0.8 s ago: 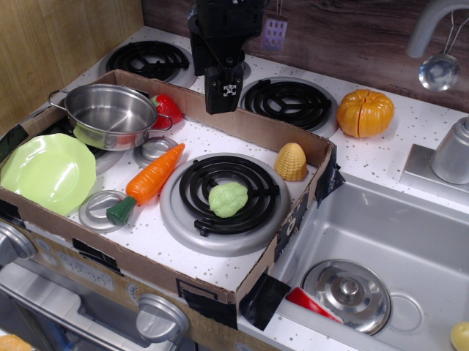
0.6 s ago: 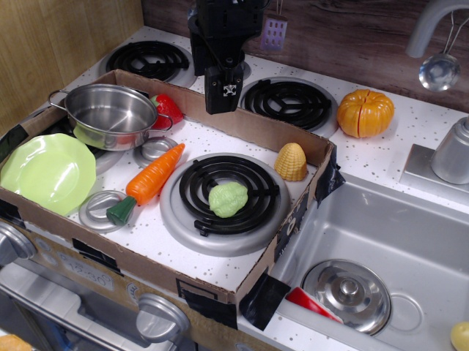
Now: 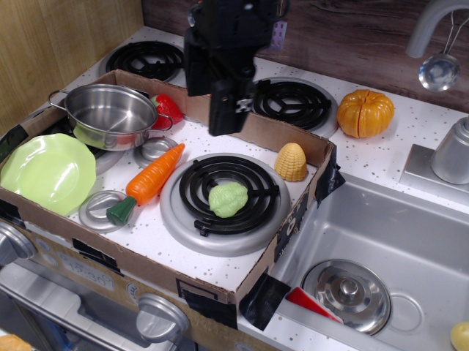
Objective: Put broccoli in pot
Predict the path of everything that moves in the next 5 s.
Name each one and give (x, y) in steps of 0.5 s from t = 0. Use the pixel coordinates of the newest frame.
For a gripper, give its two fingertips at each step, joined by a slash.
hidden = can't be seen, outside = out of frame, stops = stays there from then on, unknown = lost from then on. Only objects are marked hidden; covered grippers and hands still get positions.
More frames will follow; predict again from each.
light green toy broccoli: (228, 199) (228, 199) (228, 199) (228, 199) (228, 199) (228, 199) (228, 199) (225, 189) (219, 153) (182, 85) (146, 55)
black robot gripper: (225, 133)/(199, 94) (234, 130)/(204, 93) (240, 156)/(211, 119) (246, 183)/(217, 146) (251, 209)/(224, 172) (239, 217)/(212, 181) (234, 224)/(208, 189) (228, 215)/(210, 189) (219, 177)/(211, 160) (176, 112)/(171, 95) (135, 75)/(132, 59)

